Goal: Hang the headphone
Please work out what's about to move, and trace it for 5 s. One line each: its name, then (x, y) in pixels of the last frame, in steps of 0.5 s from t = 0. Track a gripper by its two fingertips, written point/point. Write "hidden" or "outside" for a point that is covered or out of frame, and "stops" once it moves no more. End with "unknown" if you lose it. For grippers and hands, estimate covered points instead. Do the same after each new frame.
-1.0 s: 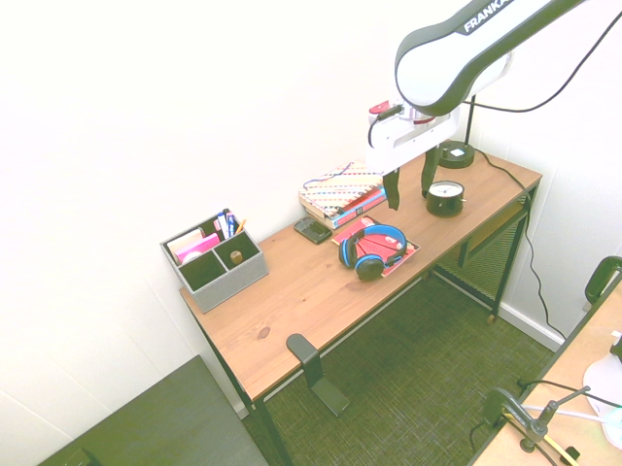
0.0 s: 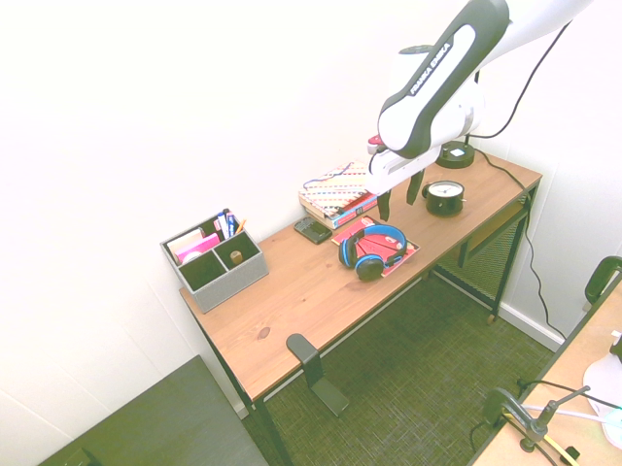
blue and black headphones: (372, 251) (372, 251) (372, 251) (372, 251) (371, 250) (365, 231) (360, 258) (354, 307) (345, 379) (339, 413) (338, 420)
robot gripper: (384, 220)/(410, 205) (376, 234)/(401, 219) (382, 239)/(402, 225) (386, 240)/(399, 231) (391, 239)/(396, 235) (389, 216)/(395, 212) (385, 235)/(391, 232) (379, 277)/(385, 273) (366, 339)/(371, 335) (356, 375)/(361, 370) (350, 382)/(356, 377)

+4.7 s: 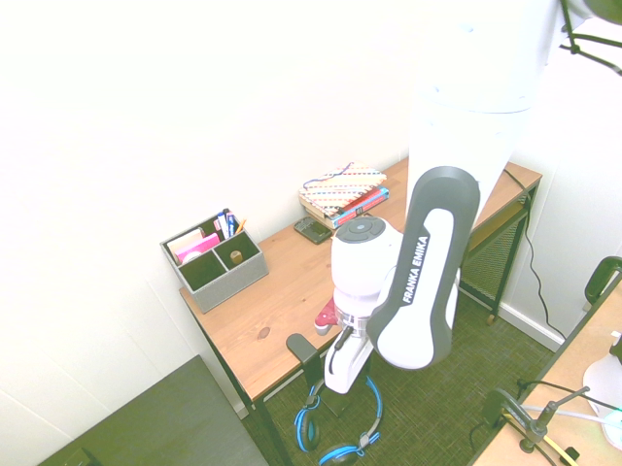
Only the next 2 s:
blue and black headphones: (338, 419) (339, 420) (339, 420) (342, 405) (344, 408)
robot gripper: (353, 382)/(358, 378) (349, 382)/(354, 377) (345, 382)/(351, 376) (329, 377)/(352, 354) (329, 317)/(353, 291)

